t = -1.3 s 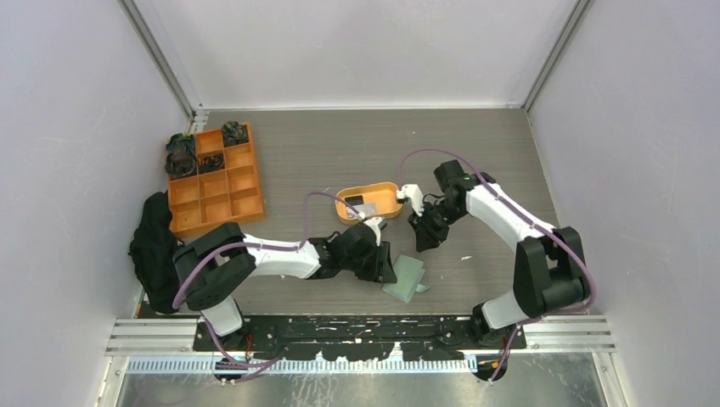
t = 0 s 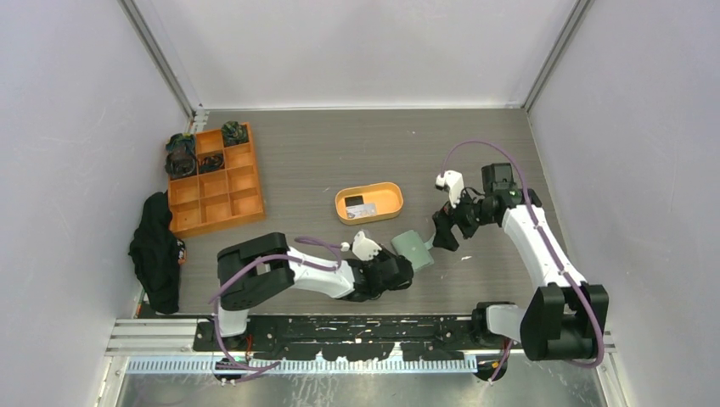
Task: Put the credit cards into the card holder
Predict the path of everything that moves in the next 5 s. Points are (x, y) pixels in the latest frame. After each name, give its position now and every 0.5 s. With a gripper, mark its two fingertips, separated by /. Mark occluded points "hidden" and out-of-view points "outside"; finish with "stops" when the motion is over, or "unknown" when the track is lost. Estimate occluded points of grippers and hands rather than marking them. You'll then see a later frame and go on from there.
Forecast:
robot's left gripper: (405, 263)/(406, 262) (409, 258)/(410, 257) (403, 260)/(413, 251) (374, 246)/(389, 248) (380, 258)/(390, 265) (391, 260)/(392, 261) stops
robot's right gripper: (434, 243)/(449, 222) (432, 234)/(443, 232) (431, 223)/(431, 223) (417, 228)/(417, 227) (405, 245)/(405, 245) (404, 244)/(405, 240) (411, 243)/(410, 231) (408, 240)/(407, 232) (407, 240)/(407, 235) stops

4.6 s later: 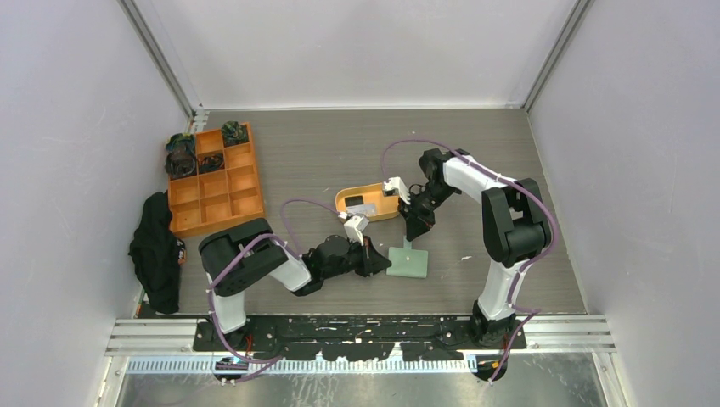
robot's left gripper: (390, 263)/(391, 263) (390, 263)/(391, 263) (392, 264)/(393, 264) (393, 265)/(394, 265) (394, 266)/(395, 266) (395, 266)/(395, 266) (395, 267)/(396, 267) (395, 267)/(396, 267) (396, 266)/(396, 266) (391, 268)/(395, 268) (335, 229)/(360, 238)
robot's right gripper: (408, 240)/(408, 237) (407, 238)/(407, 237) (412, 244)/(412, 244) (414, 260)/(414, 260) (414, 260)/(414, 260) (414, 262)/(413, 262) (414, 263)/(414, 263) (415, 264)/(415, 264) (417, 266)/(417, 266) (421, 265)/(417, 243) (438, 199)/(467, 177)

